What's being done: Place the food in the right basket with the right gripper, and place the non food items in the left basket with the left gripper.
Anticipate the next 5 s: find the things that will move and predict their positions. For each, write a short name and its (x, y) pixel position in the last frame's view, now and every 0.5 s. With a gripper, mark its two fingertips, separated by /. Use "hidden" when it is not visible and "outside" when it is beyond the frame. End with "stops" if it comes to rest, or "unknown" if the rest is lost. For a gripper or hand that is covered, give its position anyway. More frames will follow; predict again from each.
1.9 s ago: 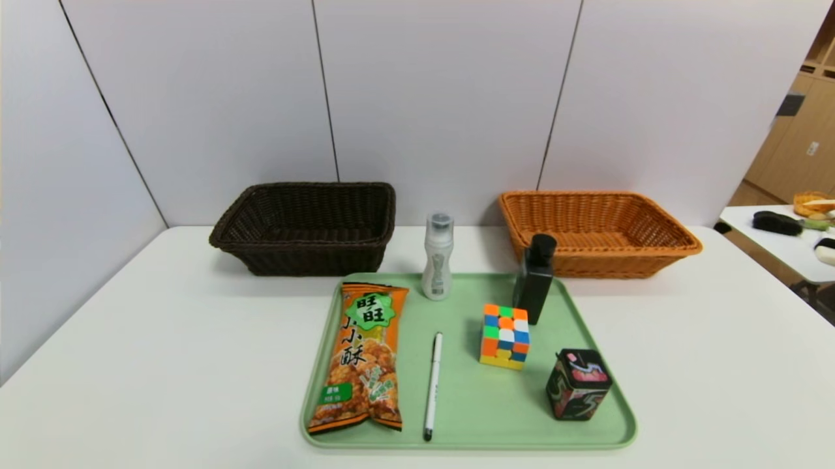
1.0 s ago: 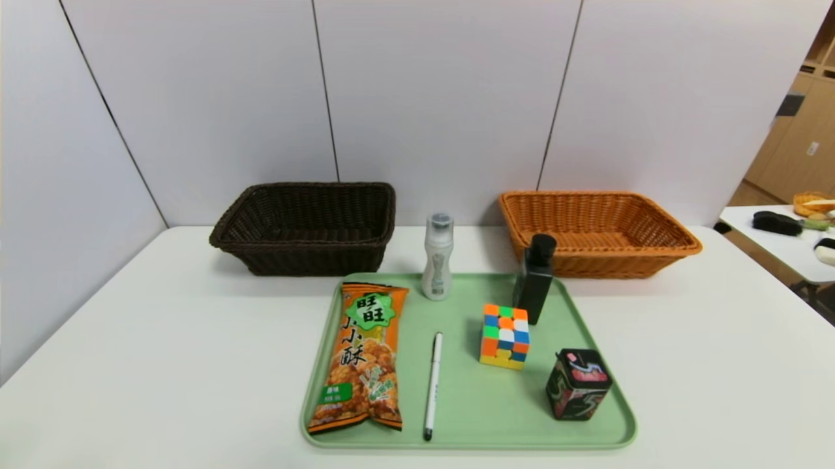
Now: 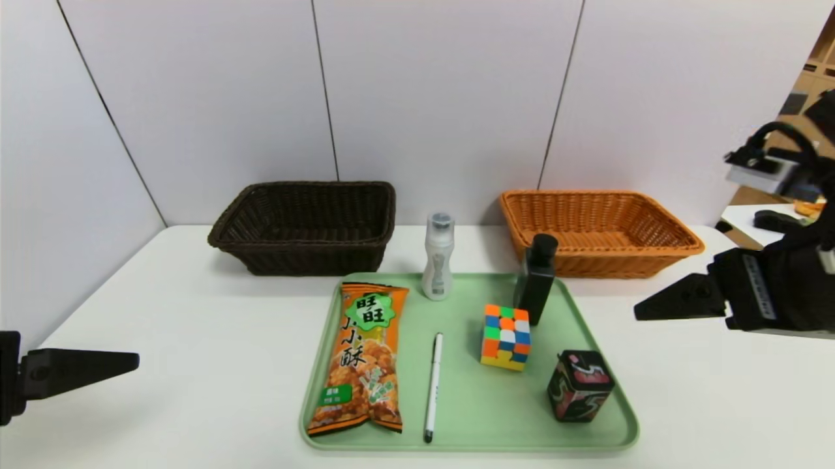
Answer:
black gum container: (578, 384) (578, 384) (578, 384) (578, 384) (578, 384) (581, 380) (585, 348) (590, 277) (595, 207) (582, 218) (587, 230)
robot's left gripper: (32, 376)/(118, 363) (29, 408)/(114, 398) (26, 407)/(110, 399) (27, 412)/(110, 405) (22, 431)/(104, 428) (15, 449)/(93, 451) (14, 456)/(90, 461) (29, 435)/(104, 443) (43, 389)/(121, 388) (50, 389)/(128, 386) (52, 396)/(131, 393)
robot's right gripper: (657, 314)/(746, 322) (610, 385)/(702, 377) (576, 383)/(666, 373) (540, 384)/(624, 377) (539, 390)/(615, 387) (557, 394)/(594, 393) (592, 355)/(633, 358) (677, 175)/(716, 185) (607, 164)/(634, 173) (578, 208)/(604, 216) (573, 203)/(614, 214)

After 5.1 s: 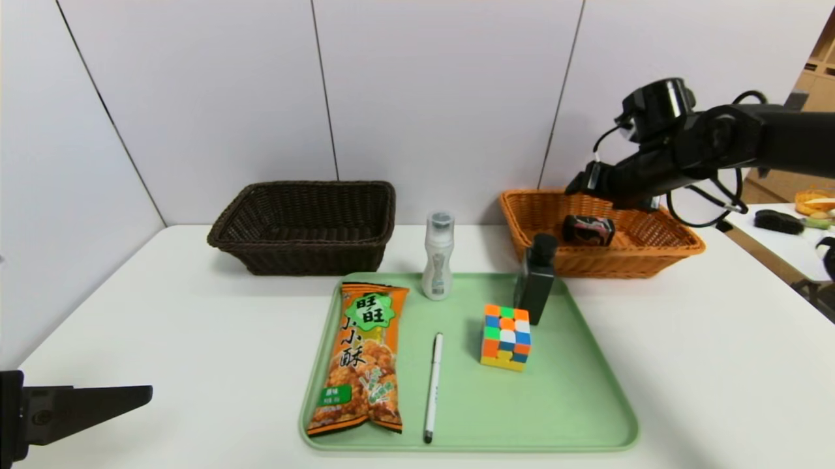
orange snack bag: (361, 358) (361, 358) (361, 358) (361, 358) (361, 358) (361, 358) (361, 358) (361, 358) (362, 358) (374, 338) (425, 243)
robot's left gripper: (53, 399)/(131, 395) (63, 383)/(141, 378) (63, 385)/(141, 380) (51, 403)/(129, 401) (47, 414)/(124, 414) (50, 426)/(128, 426) (46, 442)/(122, 445) (43, 453)/(117, 459) (42, 460)/(116, 467) stops
robot's right gripper: (575, 195)/(619, 206) (592, 136)/(654, 158) (505, 134)/(578, 178) (385, 195)/(470, 232) (343, 285)/(422, 295) (327, 337)/(404, 335) (332, 351)/(406, 344) (329, 354)/(400, 345) (345, 353)/(390, 346) (357, 346)/(375, 344) (320, 320)/(340, 322)

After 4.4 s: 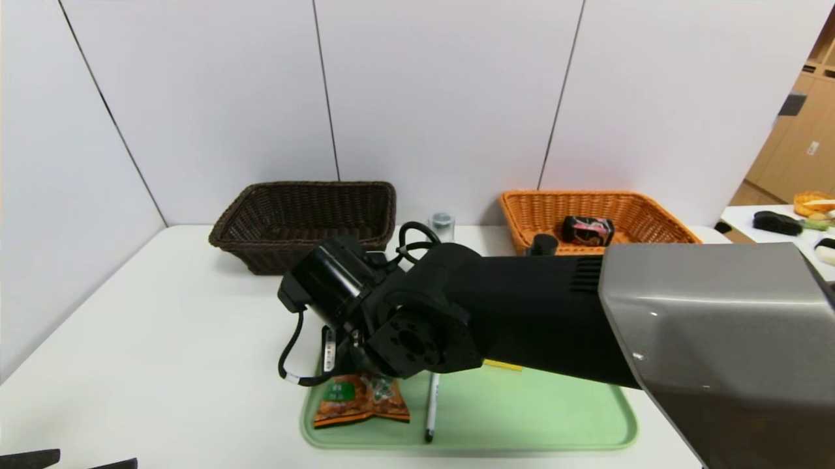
orange snack bag: (364, 357) (415, 262) (466, 168) (519, 82) (597, 115) (607, 137) (589, 183) (580, 204) (582, 206) stops
robot's left gripper: (42, 465)/outside (43, 465)/outside (42, 465)/outside (42, 468)/outside outside outside outside outside outside (42, 463)/outside (39, 417)/(115, 418)
robot's right gripper: (357, 349)/(375, 347) (331, 327)/(350, 328) (327, 204)/(347, 216) (494, 76)/(502, 93) (606, 86)/(612, 102) (615, 125)/(618, 139) (602, 172)/(605, 184) (596, 186)/(601, 206) (599, 162)/(609, 202) (619, 130)/(640, 189) (667, 137)/(722, 214)

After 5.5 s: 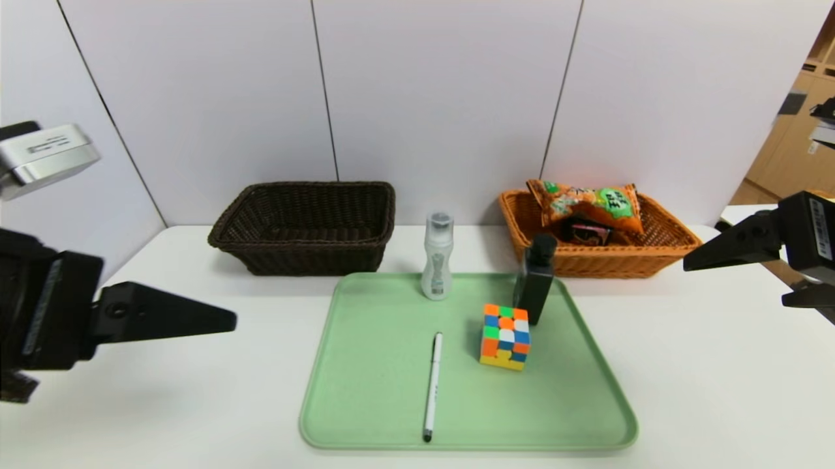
Rubik's cube: (505, 336) (505, 336) (505, 336) (505, 336) hidden hidden hidden hidden hidden (493, 280) (441, 259)
robot's left gripper: (127, 339)/(205, 329) (326, 266)/(414, 255) (440, 296)/(528, 303) (470, 311)/(553, 327) (473, 319)/(550, 337) (476, 325)/(549, 344) (471, 323)/(539, 340) (471, 329)/(534, 346) (481, 332)/(520, 343) (487, 326)/(534, 335) (396, 194)/(443, 183)
robot's right gripper: (702, 265)/(799, 297) (721, 302)/(819, 327) (715, 322)/(810, 349) (708, 344)/(798, 370) (713, 351)/(803, 377) (712, 363)/(803, 388) (714, 371)/(804, 395) stops

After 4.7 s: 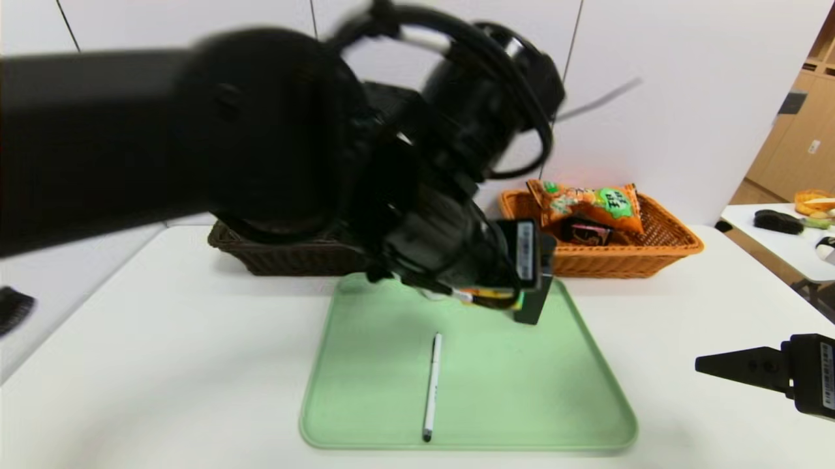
Rubik's cube: (493, 280) (395, 240) (296, 201) (261, 195) (268, 211) (276, 228) (280, 237) stops
robot's left gripper: (477, 285)/(530, 287) (315, 149)/(355, 132) (235, 167)/(270, 158) (255, 200)/(286, 194) (262, 218)/(292, 213) (265, 225)/(294, 220) (257, 224)/(299, 218) (275, 178)/(330, 166) (336, 222)/(414, 214) (422, 300)/(521, 314) (480, 322)/(580, 344)
robot's right gripper: (716, 374)/(804, 397) (716, 373)/(803, 396) (721, 372)/(809, 395) (713, 354)/(797, 377) (685, 341)/(760, 328) (686, 344)/(762, 328) (692, 347)/(768, 331) (696, 349)/(773, 334) (696, 356)/(772, 341) (700, 363)/(777, 349) (706, 362)/(783, 349)

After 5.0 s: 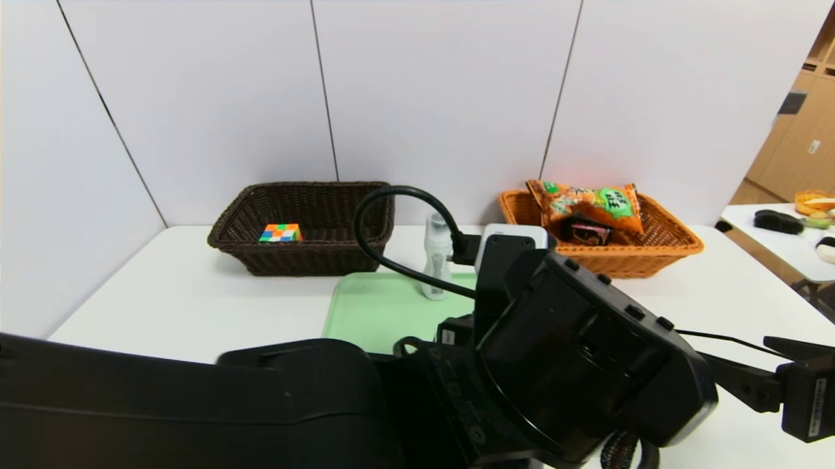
robot's left gripper: (480, 322)/(580, 344) (499, 336)/(585, 354) (510, 330)/(586, 346) (504, 295)/(572, 309) (499, 283)/(563, 294) (493, 270)/(553, 278) (493, 270)/(551, 278) (509, 271)/(538, 276) (511, 271)/(539, 276) (543, 252)/(569, 257) (453, 137)/(482, 136)
robot's right gripper: (706, 362)/(783, 349) (709, 361)/(787, 349) (707, 364)/(785, 351) (707, 366)/(784, 354) (707, 371)/(784, 358) (707, 372)/(784, 359) (704, 378)/(780, 364) stops

